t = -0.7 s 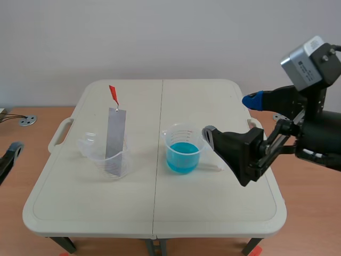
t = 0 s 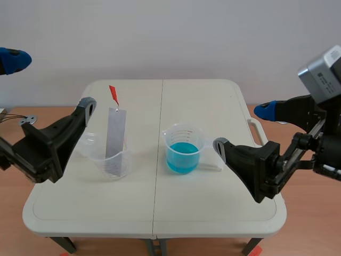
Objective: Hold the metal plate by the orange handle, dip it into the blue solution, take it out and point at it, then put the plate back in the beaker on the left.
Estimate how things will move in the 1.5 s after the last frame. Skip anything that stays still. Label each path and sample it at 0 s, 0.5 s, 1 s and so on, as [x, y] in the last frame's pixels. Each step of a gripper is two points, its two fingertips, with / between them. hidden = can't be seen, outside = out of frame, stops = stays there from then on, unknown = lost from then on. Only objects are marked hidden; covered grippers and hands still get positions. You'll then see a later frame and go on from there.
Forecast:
robot's left gripper: [28, 64]/[85, 100] [41, 80]/[95, 117] [43, 96]/[94, 132] [43, 96]/[94, 132]

